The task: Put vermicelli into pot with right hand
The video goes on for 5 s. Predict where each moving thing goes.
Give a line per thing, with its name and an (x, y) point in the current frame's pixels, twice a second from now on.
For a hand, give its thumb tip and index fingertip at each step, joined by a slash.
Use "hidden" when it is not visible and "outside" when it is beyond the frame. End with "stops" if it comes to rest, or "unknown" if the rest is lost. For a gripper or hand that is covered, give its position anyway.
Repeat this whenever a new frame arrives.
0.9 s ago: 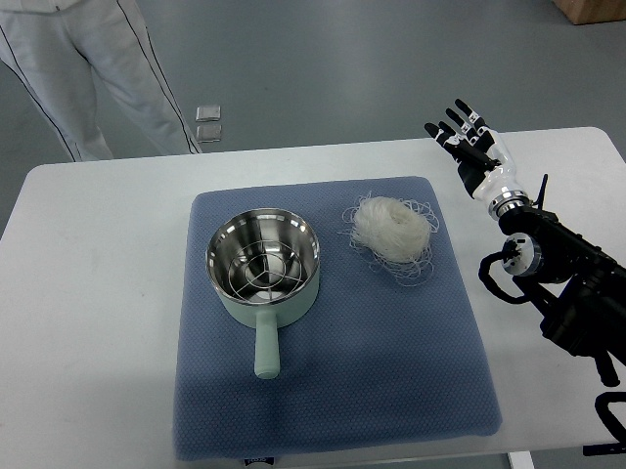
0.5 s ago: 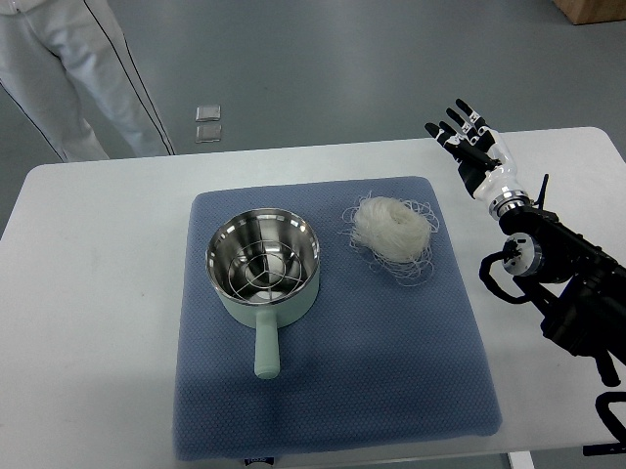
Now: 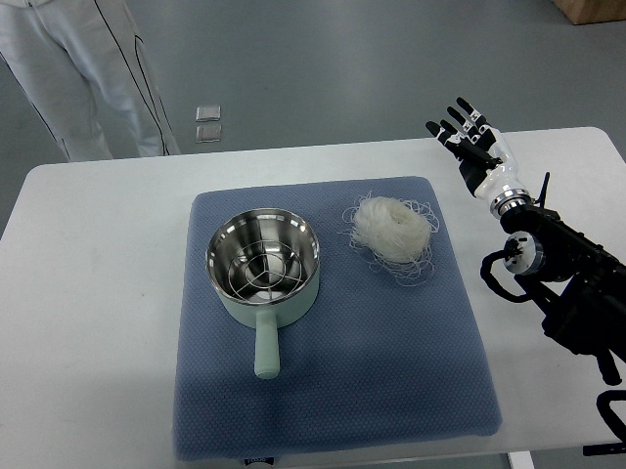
right robot hand: (439, 136)/(458, 100) (439, 133)/(459, 97) (428, 126)/(451, 87) (403, 120)/(429, 72) (382, 168)/(380, 103) (391, 218)/(350, 160) (405, 239)/(349, 194) (415, 251)/(355, 214) (414, 258)/(356, 218) (409, 250)/(361, 218) (398, 226)/(366, 193)

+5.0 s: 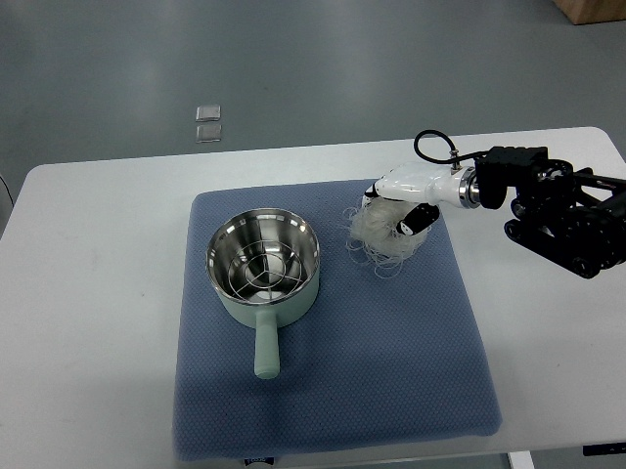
white vermicelli bundle: (387, 226) (367, 197) (309, 202) (251, 208) (257, 235) (263, 257) (267, 261) stops
right robot hand: (398, 229)/(366, 196) (379, 197)/(349, 159) (324, 202)/(289, 160) (269, 206)/(229, 161) (267, 231)/(230, 199) (267, 250)/(232, 227) (277, 223)/(239, 197) (284, 175)/(253, 138) (333, 105)/(330, 60) (412, 86)/(426, 56) (446, 91)/(461, 67)

